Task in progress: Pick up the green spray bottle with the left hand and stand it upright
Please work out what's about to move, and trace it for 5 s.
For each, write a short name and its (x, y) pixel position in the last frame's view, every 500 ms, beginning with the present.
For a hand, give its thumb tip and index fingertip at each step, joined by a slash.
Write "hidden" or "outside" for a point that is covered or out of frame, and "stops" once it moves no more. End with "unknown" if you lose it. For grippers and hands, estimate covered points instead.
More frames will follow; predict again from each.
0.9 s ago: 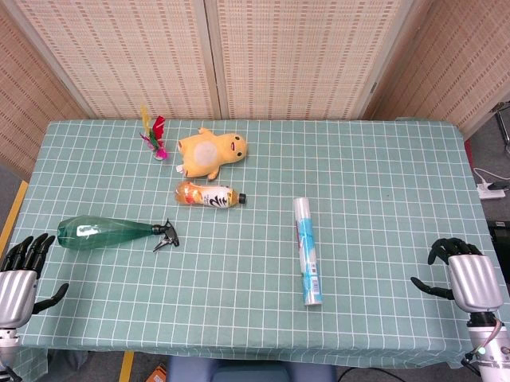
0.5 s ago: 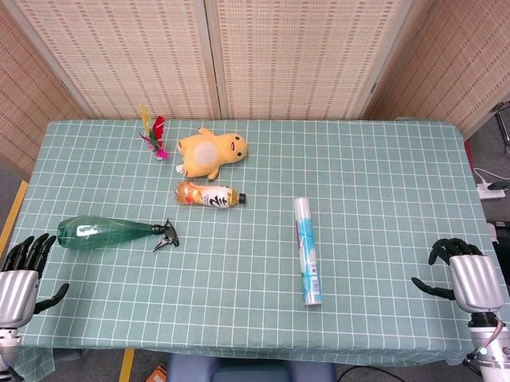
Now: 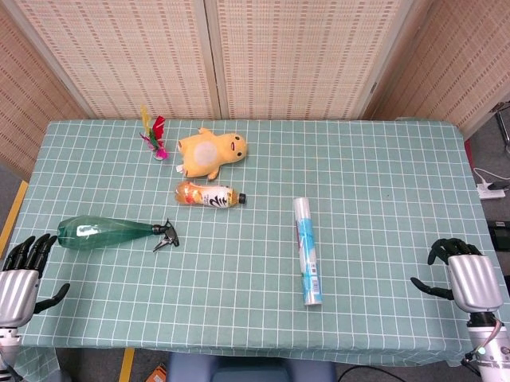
green spray bottle: (108, 233) (108, 233) (108, 233) (108, 233) (108, 233) (108, 233) (108, 233) (108, 233) (117, 227) (139, 212) (157, 181)
left hand: (69, 284)/(57, 236) (91, 280)/(83, 230) (125, 261)/(127, 218) (148, 243)/(153, 205) (154, 243)/(158, 206) (153, 242)/(158, 207) (145, 240)/(149, 205) (139, 239)/(142, 209) (147, 231)/(148, 204) (164, 215)/(162, 189) (168, 178)/(156, 160)

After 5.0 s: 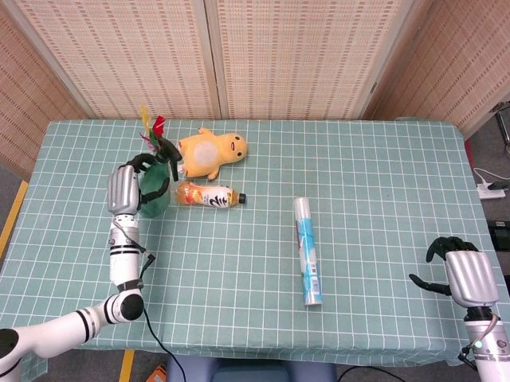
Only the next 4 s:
green spray bottle: (157, 181) (136, 172) (131, 161) (131, 155) (138, 164) (142, 165) (149, 167) stops
left hand: (168, 178)/(156, 160) (137, 161)/(124, 145) (129, 151)/(113, 136) (127, 145)/(111, 132) (133, 152)/(119, 142) (138, 155)/(123, 139) (143, 159)/(128, 142) (146, 162)/(131, 142) (135, 168)/(120, 146)

